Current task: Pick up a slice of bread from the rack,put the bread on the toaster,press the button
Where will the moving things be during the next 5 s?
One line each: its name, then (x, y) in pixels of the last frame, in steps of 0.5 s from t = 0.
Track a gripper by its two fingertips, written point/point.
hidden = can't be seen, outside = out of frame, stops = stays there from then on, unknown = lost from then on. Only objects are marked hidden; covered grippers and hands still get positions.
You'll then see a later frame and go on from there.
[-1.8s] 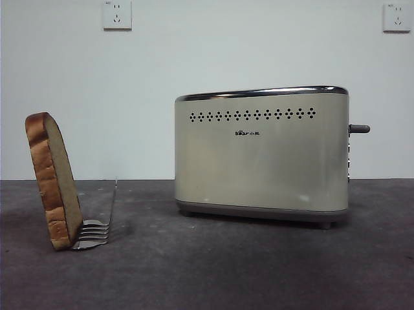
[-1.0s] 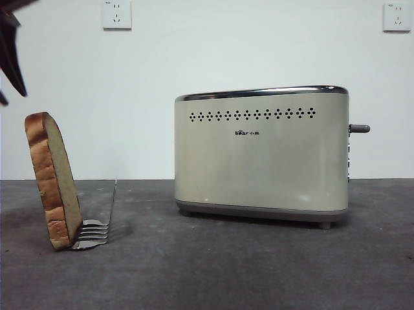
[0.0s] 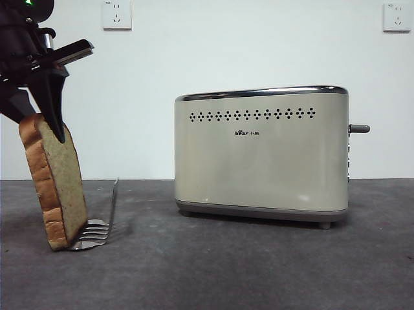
slice of bread: (55, 181) (62, 129) (148, 54) (221, 18) (241, 58) (248, 65) (255, 72) (263, 74) (264, 81) (259, 94) (263, 108)
left gripper: (63, 142)/(47, 145) (66, 94)/(50, 95) outside outside (234, 33)/(231, 34) (248, 44)/(245, 44) (260, 50)/(258, 51) (270, 52)/(267, 53) (270, 59)/(268, 60) (264, 73)/(263, 73) (272, 89)/(271, 86)

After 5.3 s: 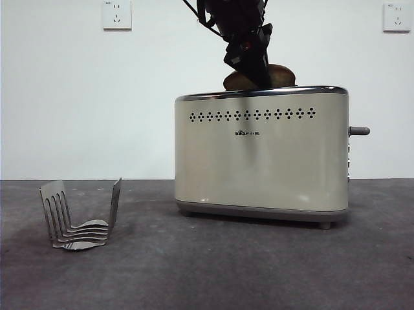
slice of bread: (261, 108) (257, 101) (257, 101) (258, 105) (260, 123) (261, 133) (261, 133) (261, 133) (261, 125) (261, 108) (261, 105)
gray toaster lever: (360, 130) (360, 130) (360, 130) (360, 135) (360, 154) (359, 167) (359, 168) (359, 167) (359, 156) (359, 137) (359, 134)
left gripper: (268, 90)/(268, 84) (254, 67)/(255, 54) outside outside outside outside outside outside outside outside outside
right gripper: outside outside (400, 80)/(399, 77) (358, 125)/(357, 122) (358, 148)/(357, 146) (354, 162)/(353, 160) (353, 163)/(352, 161) (353, 162)/(352, 160) (353, 161)/(351, 159) outside outside

